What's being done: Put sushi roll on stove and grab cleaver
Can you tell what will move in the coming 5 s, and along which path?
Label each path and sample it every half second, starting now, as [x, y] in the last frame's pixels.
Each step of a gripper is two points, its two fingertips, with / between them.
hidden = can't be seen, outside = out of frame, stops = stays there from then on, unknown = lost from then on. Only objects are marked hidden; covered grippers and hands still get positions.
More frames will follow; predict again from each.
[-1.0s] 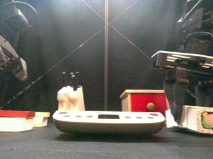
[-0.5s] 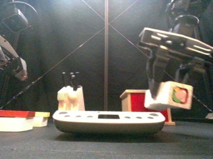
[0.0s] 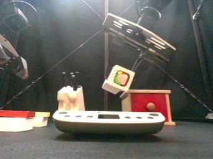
toy sushi roll: [118, 79] [115, 91] [116, 95] [117, 100] [113, 101] stops
left gripper: [24, 79]/[27, 76] [24, 79]/[27, 76] [24, 80]/[27, 77] [23, 80]/[26, 77] [23, 80]/[26, 77] [27, 76]/[30, 73] [30, 72]/[33, 69] [35, 63]/[37, 60] [43, 61]/[36, 43] [55, 63]/[55, 44] [61, 58]/[66, 43]
right gripper: [104, 80]/[127, 80] [101, 92]/[124, 93] [102, 96]/[126, 97] [103, 97]/[129, 99] [99, 92]/[123, 91] [99, 82]/[120, 85] [101, 71]/[118, 79] [114, 66]/[127, 73] [129, 63]/[139, 68] [143, 64]/[151, 69] [148, 59]/[156, 64]

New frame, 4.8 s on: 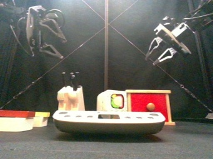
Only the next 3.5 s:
left gripper: [63, 58]/[66, 41] [59, 57]/[66, 46] [56, 67]/[69, 61] [56, 73]/[71, 68] [56, 79]/[73, 73] [59, 79]/[70, 76] [60, 79]/[68, 78] [62, 80]/[67, 79]
right gripper: [146, 60]/[154, 65] [151, 58]/[158, 64] [155, 63]/[162, 69] stops

